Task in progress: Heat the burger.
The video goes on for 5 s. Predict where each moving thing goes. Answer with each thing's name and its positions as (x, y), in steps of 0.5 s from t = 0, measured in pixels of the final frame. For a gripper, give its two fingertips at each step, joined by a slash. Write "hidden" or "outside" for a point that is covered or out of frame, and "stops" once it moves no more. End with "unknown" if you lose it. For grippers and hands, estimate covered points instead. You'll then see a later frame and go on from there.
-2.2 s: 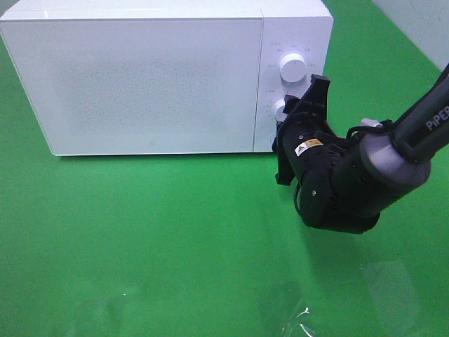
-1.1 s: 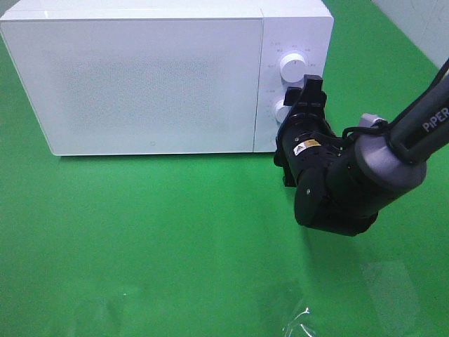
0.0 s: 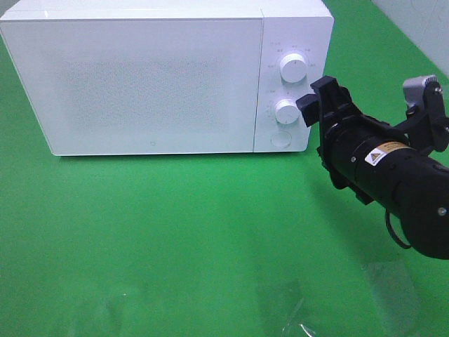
black robot gripper: (302, 103)/(323, 149) (297, 117)/(280, 131) (289, 173)/(272, 185) (297, 208)/(283, 218) (344, 216)/(333, 225) outside outside outside outside outside outside

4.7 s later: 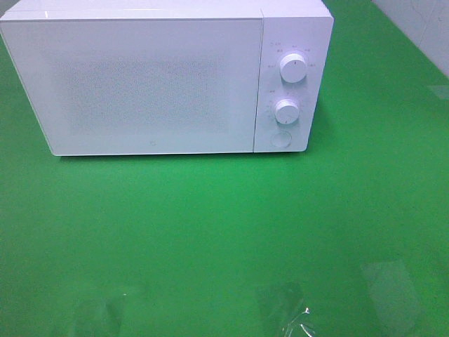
black robot gripper: outside (429, 89)/(424, 107) (410, 96)/(405, 112) (375, 112)/(370, 138) (338, 122)/(330, 153) (302, 129)/(287, 154) (305, 117)/(289, 142) (331, 106)/(305, 143) (327, 114)/(301, 149) (307, 128)/(292, 150) (290, 138)/(285, 149)

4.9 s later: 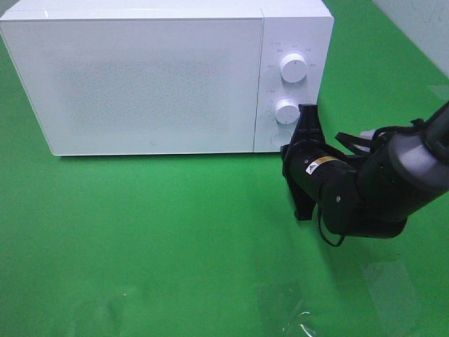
white microwave door: (139, 86) (139, 86) (139, 86) (138, 92) (114, 126) (85, 152) (62, 169) (58, 172) stops
black robot gripper: (290, 139)/(285, 150) (288, 136)/(283, 145) (284, 135)/(279, 142) (282, 134)/(278, 142) (281, 134)/(277, 142) (282, 134)/(278, 142) (283, 134)/(278, 142) (278, 137)/(272, 145) (269, 149)/(263, 156) (262, 164)/(256, 171) (263, 173)/(258, 181)

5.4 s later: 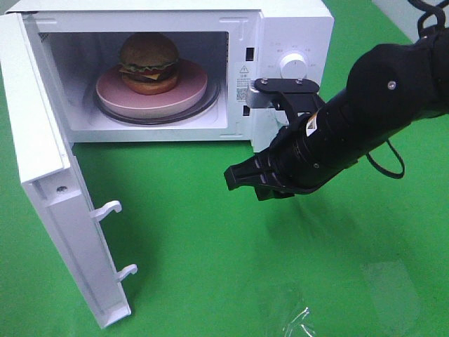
black robot gripper: (262, 181)/(258, 190) (270, 153)/(266, 160) (275, 140)/(270, 146) (275, 147)/(271, 155) (269, 148)/(266, 159) (256, 142)/(253, 153) (243, 136)/(241, 147) (220, 125)/(218, 144) (197, 114)/(196, 140) (179, 105)/(177, 136) (179, 102)/(177, 130)

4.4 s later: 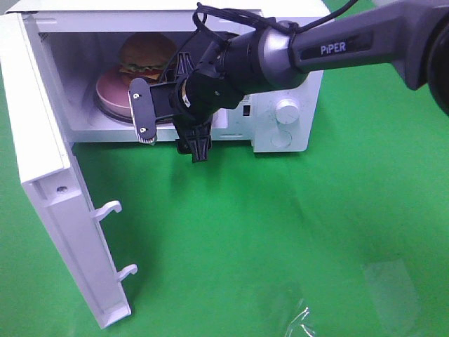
pink plate: (152, 89) (152, 89) (152, 89) (157, 93) (161, 91) (164, 97) (166, 110) (166, 119) (162, 119) (164, 119) (184, 129)
burger: (149, 64) (149, 64) (149, 64) (159, 67) (165, 66) (167, 71) (165, 82) (162, 90) (162, 87) (167, 85) (187, 90)
black robot gripper: (179, 105)/(177, 138) (179, 103)/(177, 131) (179, 100)/(177, 125) (181, 105)/(180, 119) (184, 104)/(183, 116) (190, 110)/(189, 120) (198, 120)/(196, 131) (203, 128)/(201, 139) (204, 128)/(201, 138) (209, 128)/(207, 139) (232, 138)/(230, 150)

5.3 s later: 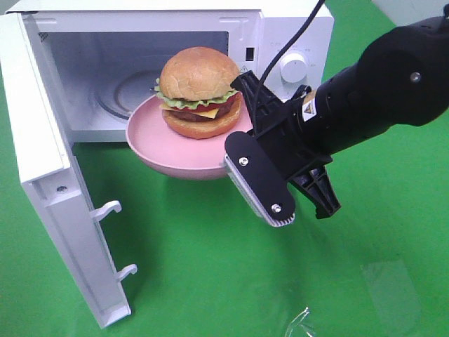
pink plate: (196, 135) (234, 147) (277, 154) (349, 158) (401, 165) (448, 172) (448, 161) hidden hidden hidden hidden
burger: (199, 93) (237, 104) (281, 109) (358, 112) (407, 126) (448, 142) hidden hidden hidden hidden hidden
black robot gripper: (246, 144)/(243, 156) (282, 168)/(279, 180) (326, 181)/(320, 193) (394, 198)/(393, 218) outside outside outside outside outside outside outside

